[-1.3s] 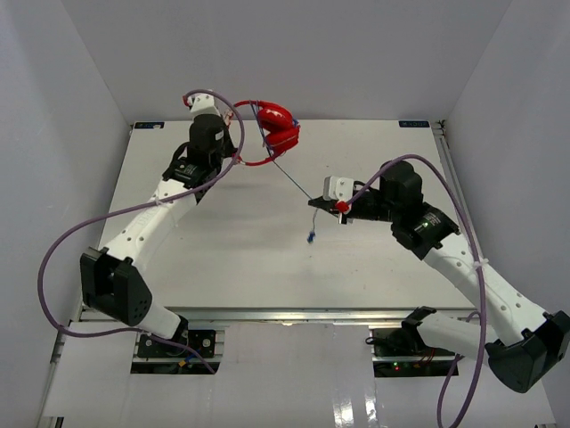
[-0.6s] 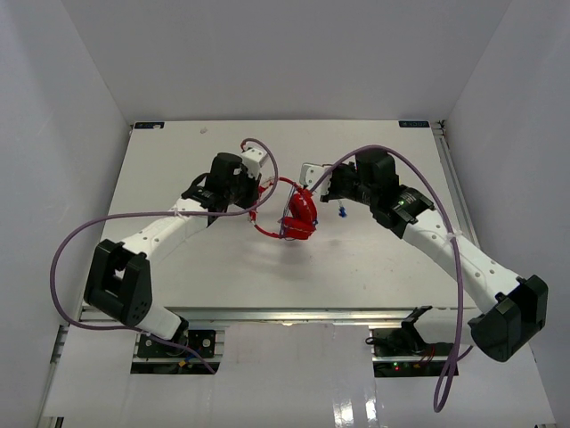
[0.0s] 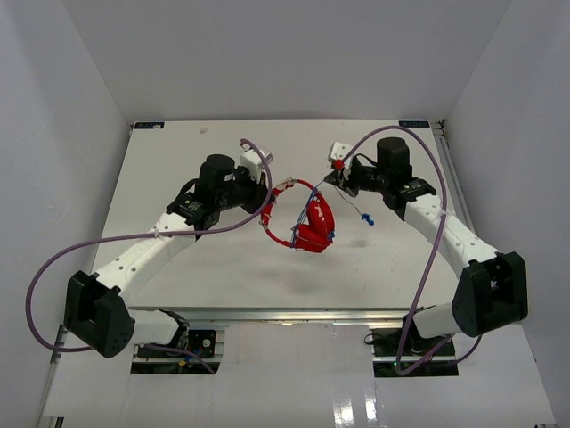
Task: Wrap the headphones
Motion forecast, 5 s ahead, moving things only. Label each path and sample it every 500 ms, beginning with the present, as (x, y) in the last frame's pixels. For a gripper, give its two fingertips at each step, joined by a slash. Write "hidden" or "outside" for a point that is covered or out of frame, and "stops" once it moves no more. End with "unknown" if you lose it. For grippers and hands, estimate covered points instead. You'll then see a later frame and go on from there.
red headphones with blue cable: (302, 218) (313, 206) (322, 198) (322, 193) (321, 196) (319, 199) (318, 197) (318, 193) (320, 185) stops
robot's left gripper: (275, 197)/(275, 197) (294, 177)/(294, 177) (296, 171)/(296, 171) (296, 165)/(296, 165) (298, 169)/(298, 169) (295, 168)/(295, 168) (293, 166)/(293, 166) (291, 162)/(291, 162) (291, 155)/(291, 155) stops
robot's right gripper: (325, 179)/(325, 178) (307, 191)/(307, 184) (305, 203)/(303, 192) (298, 211)/(299, 199) (296, 180)/(304, 167) (336, 165)/(347, 149) (335, 206)/(336, 179) (312, 207)/(312, 206) (314, 214)/(315, 199) (320, 226)/(318, 211) (319, 212)/(323, 189)

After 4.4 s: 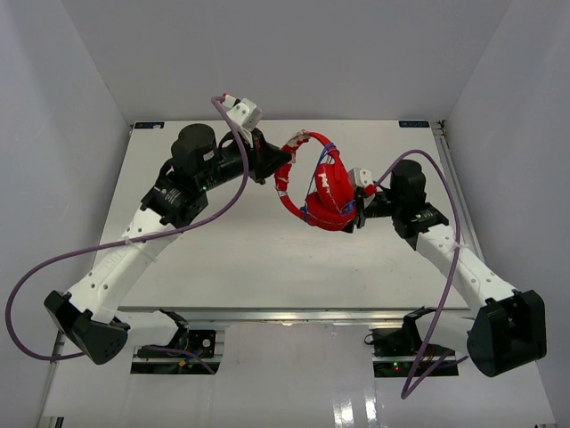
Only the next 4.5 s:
red headphones with blue cable: (320, 185) (318, 183) (317, 182) (311, 173) (306, 181) (300, 194) (304, 198) stops
robot's left gripper: (290, 155)/(290, 155) (287, 153)/(287, 153) (287, 153)/(287, 153) (276, 157)/(276, 157) (269, 187)/(269, 187) (265, 209)/(265, 209) (271, 210)/(281, 205) (262, 195)/(287, 189) (233, 212)/(257, 227) (228, 222)/(252, 238)
robot's right gripper: (317, 223)/(316, 209) (321, 217)/(324, 193) (311, 201)/(314, 186) (313, 215)/(313, 215) (308, 227)/(308, 226) (302, 223)/(303, 223) (313, 222)/(316, 219) (337, 220)/(350, 208) (375, 199)/(404, 185) (388, 215)/(418, 207)

